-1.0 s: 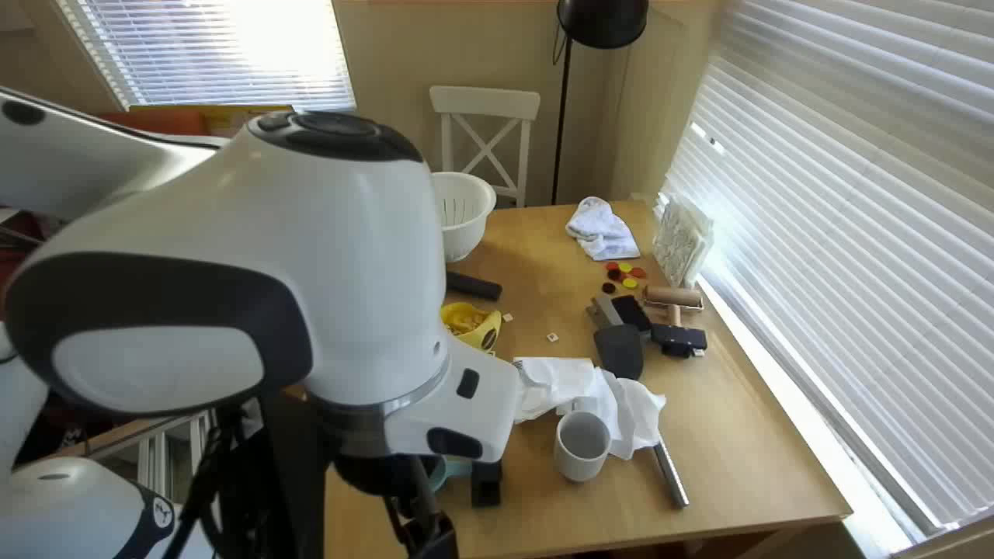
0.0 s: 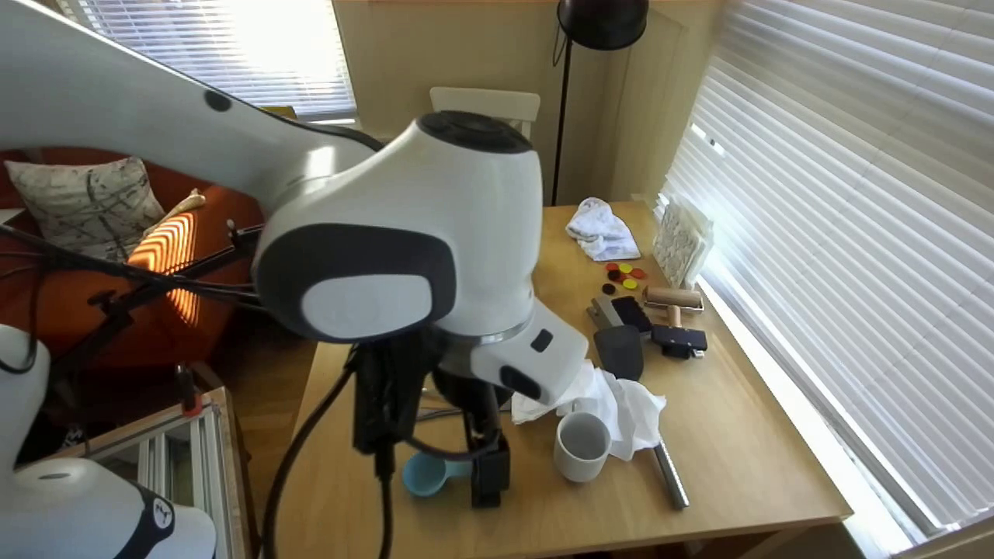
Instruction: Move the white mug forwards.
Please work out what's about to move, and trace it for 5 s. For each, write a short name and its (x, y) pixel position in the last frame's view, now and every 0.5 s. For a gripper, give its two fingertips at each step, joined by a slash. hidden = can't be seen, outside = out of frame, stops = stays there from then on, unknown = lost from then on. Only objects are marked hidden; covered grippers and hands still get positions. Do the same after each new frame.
white mug: (581, 444) (581, 444) (581, 444) (581, 444) (581, 444) (581, 444) (584, 442) (575, 425) (533, 388) (492, 355) (463, 383)
gripper: (487, 486)/(472, 416) (585, 479)/(580, 414) (594, 493)/(591, 429) (580, 489)/(584, 427) (576, 499)/(581, 440) (581, 485)/(584, 452) (583, 475)/(584, 469) (591, 461)/(592, 454) (556, 378)/(553, 373) (510, 358)/(506, 355) (486, 387)/(481, 384)

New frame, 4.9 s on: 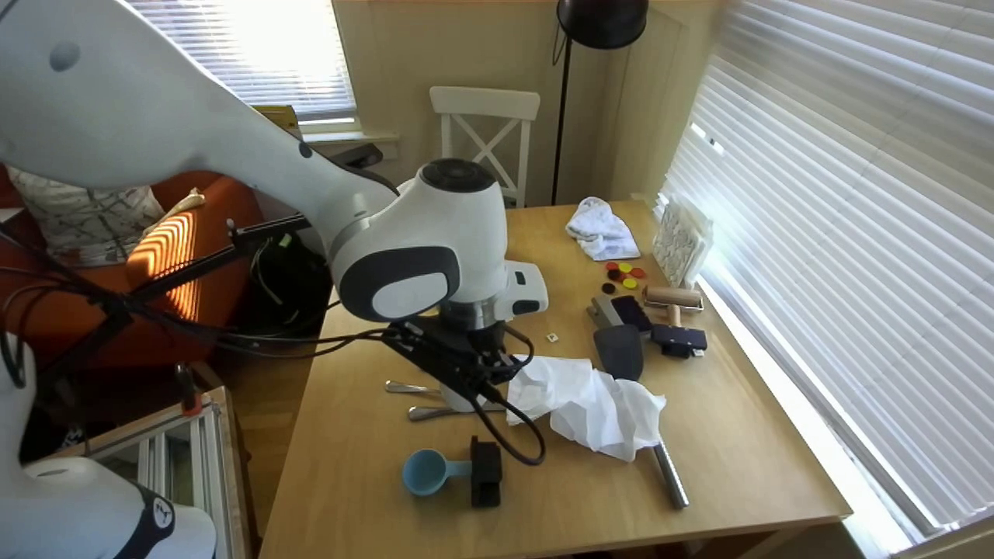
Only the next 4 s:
white mug: (463, 382) (466, 391) (472, 402) (477, 412) stops
gripper: (487, 386)/(482, 383) (488, 395)/(483, 392) (494, 407)/(489, 404) (502, 418)/(497, 416) (501, 423)/(495, 421) (513, 418)/(493, 411) (513, 393)/(470, 369) (443, 364)/(415, 322) (393, 367)/(382, 319)

